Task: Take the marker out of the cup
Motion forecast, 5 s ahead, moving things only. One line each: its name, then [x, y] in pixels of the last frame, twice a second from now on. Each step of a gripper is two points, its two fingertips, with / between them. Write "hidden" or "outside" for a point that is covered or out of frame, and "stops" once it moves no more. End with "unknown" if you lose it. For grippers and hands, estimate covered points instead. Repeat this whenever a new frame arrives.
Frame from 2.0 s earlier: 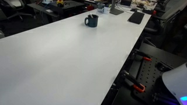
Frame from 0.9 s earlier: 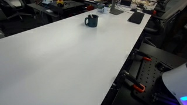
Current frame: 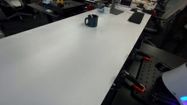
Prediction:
gripper: outside outside/[81, 0] outside/[81, 0] outside/[80, 2] [92, 2]/[81, 4] [93, 5]/[84, 8] [93, 5]/[85, 9] [92, 7]/[84, 11] [92, 9]/[84, 12] [95, 10]/[87, 14] [95, 12]/[88, 16]

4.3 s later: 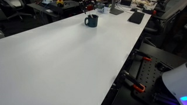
gripper: [94, 9]/[86, 13] [95, 12]/[88, 16] [95, 13]/[88, 16] [94, 11]/[87, 15] [94, 8]/[86, 12] [95, 9]/[90, 12] [96, 9]/[90, 12] [95, 12]/[90, 14] [94, 13]/[91, 15] [93, 13]/[91, 15] [94, 14]/[93, 14]

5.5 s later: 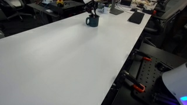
gripper: [95, 14]/[93, 16] [96, 10]/[89, 14] [94, 12]/[91, 14] [94, 12]/[91, 14] [94, 12]/[93, 13] [95, 13]/[93, 14] [95, 13]/[93, 14] [96, 12]/[91, 15] [94, 13]/[93, 14] [94, 13]/[93, 14] [96, 11]/[91, 14]

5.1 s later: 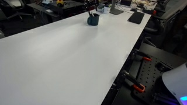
gripper: [96, 11]/[90, 14] [96, 10]/[89, 14] [96, 10]/[89, 14] [97, 11]/[89, 15] [96, 11]/[89, 14] [97, 12]/[90, 15] [96, 12]/[91, 15] [95, 13]/[90, 15] [94, 13]/[90, 15] stops

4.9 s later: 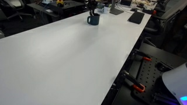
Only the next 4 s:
marker with orange cap: [94, 18] [94, 18] [94, 17] [93, 14] [91, 8] [88, 10] [85, 19] [87, 28] [87, 30]
gripper: [93, 13]/[91, 14] [93, 14]/[91, 14] [93, 14]/[92, 14] [92, 12]/[91, 12] outside outside [81, 16]/[80, 16] [83, 25]/[82, 26] [84, 23]/[82, 27]

